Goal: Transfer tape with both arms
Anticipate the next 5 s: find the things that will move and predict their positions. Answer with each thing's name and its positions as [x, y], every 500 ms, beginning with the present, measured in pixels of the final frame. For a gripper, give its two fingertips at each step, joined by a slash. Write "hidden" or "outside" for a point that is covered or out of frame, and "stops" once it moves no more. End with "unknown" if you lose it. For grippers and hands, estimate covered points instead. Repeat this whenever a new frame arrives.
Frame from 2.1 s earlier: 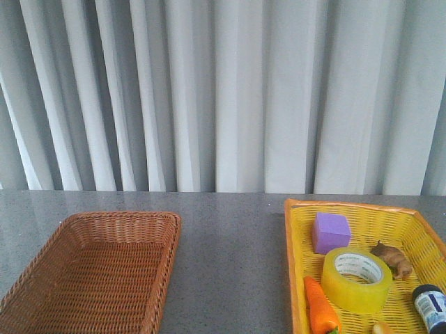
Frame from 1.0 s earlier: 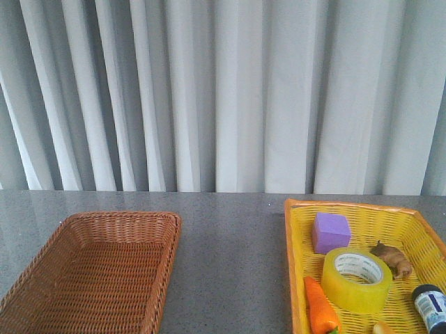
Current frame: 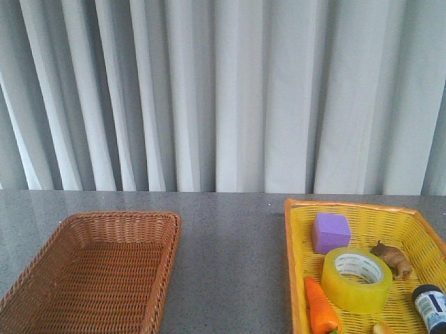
yellow tape roll: [357, 280] [357, 280] [357, 280] [357, 280] [357, 280] [357, 280] [357, 280] [357, 280] [356, 279] [356, 267] [297, 241]
robot's right gripper: outside outside [434, 230]/[434, 230] [433, 231]/[433, 231] [419, 239]/[444, 238] [399, 251]/[438, 252] [373, 232]/[406, 232] [363, 255]/[393, 253] [365, 274]/[388, 273] [374, 268]/[385, 267] [328, 210]/[337, 209]

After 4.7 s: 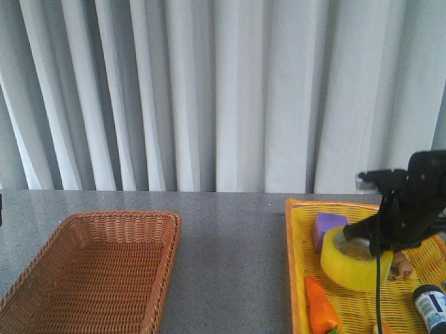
yellow tape roll: [357, 258] [266, 232] [230, 285] [229, 291] [229, 297] [229, 297] [229, 297] [229, 297] [229, 297] [229, 297] [223, 277]
robot's left gripper: outside outside outside outside outside/[5, 208] outside/[41, 199] [106, 163]/[141, 174] [188, 236]/[216, 250] [198, 259]/[224, 273] [199, 272]/[223, 286] [209, 275]/[218, 280]
robot's right gripper: [374, 251]/[385, 250] [284, 215]/[293, 212] [242, 265]/[251, 260] [239, 275]/[251, 268] [245, 224]/[268, 213] [387, 148]/[394, 148] [428, 223]/[428, 223] stops

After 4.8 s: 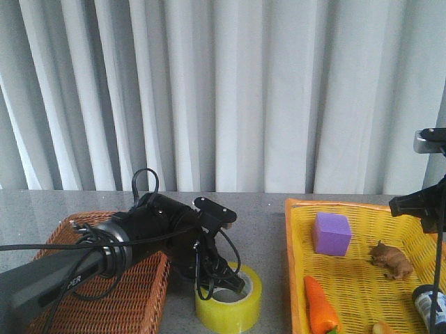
yellow tape roll: [229, 297] [215, 244] [201, 191] [102, 189] [109, 256] [111, 270] [103, 277] stops
robot's left gripper: [205, 275]/[218, 282] [214, 262]/[222, 267] [190, 172]/[200, 176] [75, 173]/[87, 175] [85, 252]/[95, 254] [85, 257]/[96, 259] [76, 260]/[89, 263] [73, 261]/[96, 265] [58, 186]/[84, 188] outside outside

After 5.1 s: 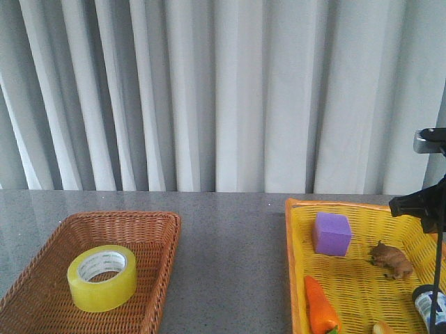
robot's right gripper: [429, 225]/[429, 225] [429, 225]/[429, 225] [429, 225]/[429, 225] [429, 224]/[429, 224] [429, 224]/[429, 224] [429, 224]/[429, 224] [429, 224]/[429, 224] outside outside outside outside

